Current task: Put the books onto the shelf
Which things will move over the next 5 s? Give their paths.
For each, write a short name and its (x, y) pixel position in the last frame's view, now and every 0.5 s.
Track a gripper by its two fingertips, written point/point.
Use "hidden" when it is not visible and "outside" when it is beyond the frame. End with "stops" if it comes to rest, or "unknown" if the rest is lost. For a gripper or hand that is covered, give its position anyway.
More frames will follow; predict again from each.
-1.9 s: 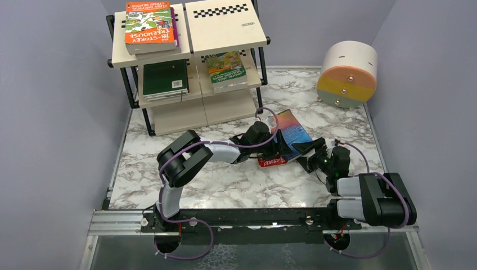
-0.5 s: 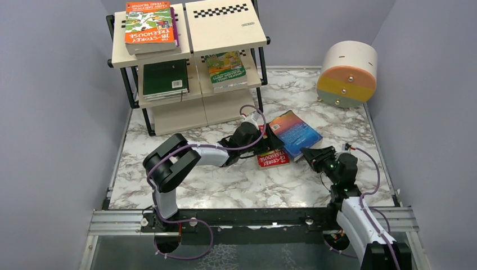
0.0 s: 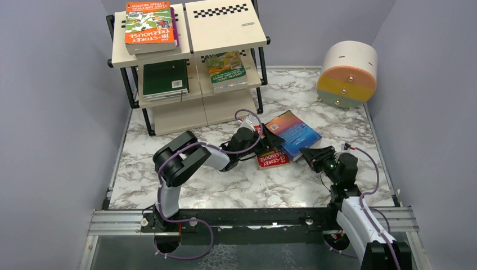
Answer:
blue and orange gradient book: (294, 135) (290, 136) (288, 136) (285, 134) (285, 132) (286, 133) (288, 134) (288, 134) (290, 125) (307, 86) (307, 51)
robot's left gripper: (274, 147)/(284, 140) (276, 146)/(283, 139) (279, 138)/(280, 136) (278, 138)/(279, 135) (278, 137)/(279, 134) (280, 136)/(281, 133) (283, 138)/(284, 135) (279, 143)/(280, 140) (284, 135)/(285, 132) (299, 96)/(300, 93) (298, 65)/(300, 62)
robot's right gripper: (301, 149)/(302, 151) (298, 150)/(298, 152) (297, 151)/(298, 153) (295, 148)/(297, 154) (295, 146)/(297, 152) (296, 146)/(297, 152) (295, 145)/(295, 152) (296, 142)/(295, 144) (300, 133)/(300, 135) (317, 96)/(317, 98) (324, 65)/(323, 67)

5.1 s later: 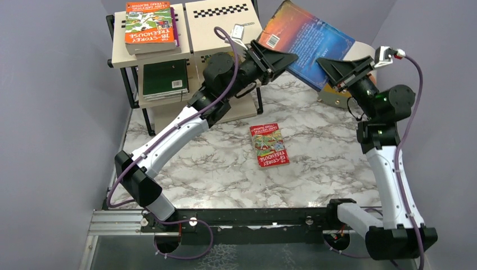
blue and orange gradient book: (306, 43) (295, 21) (279, 8) (235, 20) (215, 22) (215, 23) (219, 26) (222, 28) (225, 30) stops
robot's left gripper: (294, 59)/(296, 56) (263, 25)/(265, 18) (258, 39)/(261, 32) (211, 54)/(216, 50) (189, 75)/(197, 72) (179, 80)/(188, 78) (164, 86)/(173, 84) (165, 90)/(174, 87) (165, 92)/(174, 89) (157, 89)/(171, 85) (160, 86)/(184, 81)
robot's right gripper: (320, 58)/(319, 60) (315, 15)/(313, 18) (292, 19)/(291, 22) (247, 27)/(248, 31) (220, 29)/(222, 33) (227, 25)/(229, 30) (225, 28)/(227, 33) (225, 22)/(231, 42) (225, 38)/(231, 56) (242, 60)/(252, 71) (221, 68)/(241, 70)

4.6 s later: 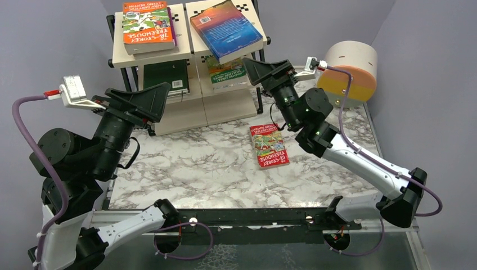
blue and orange gradient book: (227, 31) (226, 30) (226, 30) (226, 30) (226, 29) (226, 29) (225, 27) (225, 24) stops
robot's left gripper: (156, 88)/(170, 83) (158, 85)/(182, 80) (146, 86)/(170, 79) (142, 85)/(167, 78) (135, 88)/(158, 80) (129, 90)/(151, 82) (125, 92)/(146, 84) (122, 92)/(142, 84) (120, 91)/(141, 82) (118, 93)/(138, 84) (159, 93)/(185, 86)
robot's right gripper: (243, 59)/(255, 68) (220, 73)/(241, 75) (221, 75)/(242, 77) (220, 68)/(242, 71) (224, 62)/(246, 66) (223, 62)/(244, 66) (218, 59)/(239, 64) (213, 54)/(235, 59) (215, 46)/(236, 52) (213, 45)/(233, 51) (232, 65)/(252, 69)

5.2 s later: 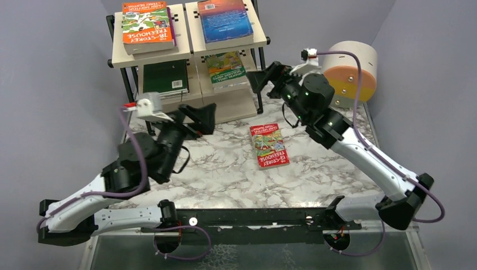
red 13-Storey Treehouse book: (269, 145) (269, 145) (269, 145) (269, 145) (269, 145) (269, 145) (270, 143) (270, 143) (270, 143) (269, 140) (266, 133)
robot's left gripper: (189, 107)/(216, 104) (230, 128)/(251, 125) (241, 140)/(259, 134) (248, 149)/(264, 142) (253, 154)/(266, 147) (256, 153)/(268, 146) (260, 146)/(270, 140) (264, 152)/(273, 146) (267, 152)/(271, 149) (263, 147)/(265, 146) (260, 137)/(261, 136)
robot's right gripper: (247, 73)/(268, 76) (266, 138)/(286, 139) (277, 149)/(297, 154) (276, 145)/(293, 150) (273, 148)/(289, 153) (272, 148)/(286, 153) (271, 147)/(284, 153) (271, 148)/(284, 153) (271, 148)/(284, 153) (278, 144)/(290, 150) (277, 143)/(283, 149)

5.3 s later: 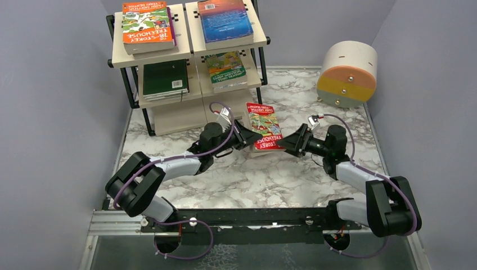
red 13-Storey Treehouse book: (265, 128) (269, 125) (273, 120) (281, 102) (291, 72) hidden (234, 0) (225, 5) (224, 16) (225, 21) (226, 25)
robot's left gripper: (261, 137)/(262, 136) (266, 136)/(267, 135) (267, 134)/(268, 133) (256, 128)/(263, 125) (232, 132)/(240, 128) (230, 134)/(239, 130) (228, 134)/(238, 130) (226, 134)/(235, 130) (224, 135)/(234, 131) (223, 136)/(232, 132) (221, 138)/(231, 134)
robot's right gripper: (277, 142)/(280, 147) (277, 143)/(278, 146) (279, 142)/(279, 142) (288, 128)/(288, 128) (300, 89)/(300, 88) (292, 13)/(291, 15) (250, 6)/(249, 9) (233, 15)/(233, 18) (230, 35)/(231, 38) (232, 44)/(232, 47) (234, 38)/(235, 59)

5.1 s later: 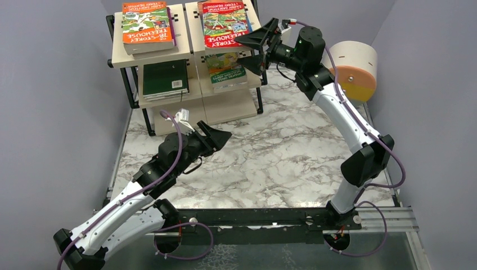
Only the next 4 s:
robot's left gripper: (221, 138)/(231, 134) (221, 118)/(235, 112) (227, 85)/(250, 79) (213, 75)/(236, 66) (208, 70)/(230, 60) (206, 68)/(227, 57) (206, 64)/(227, 53) (208, 63)/(228, 52) (205, 60)/(225, 48)
robot's right gripper: (234, 41)/(236, 61) (252, 64)/(256, 74) (247, 64)/(256, 73) (244, 59)/(253, 68) (242, 53)/(250, 63) stops

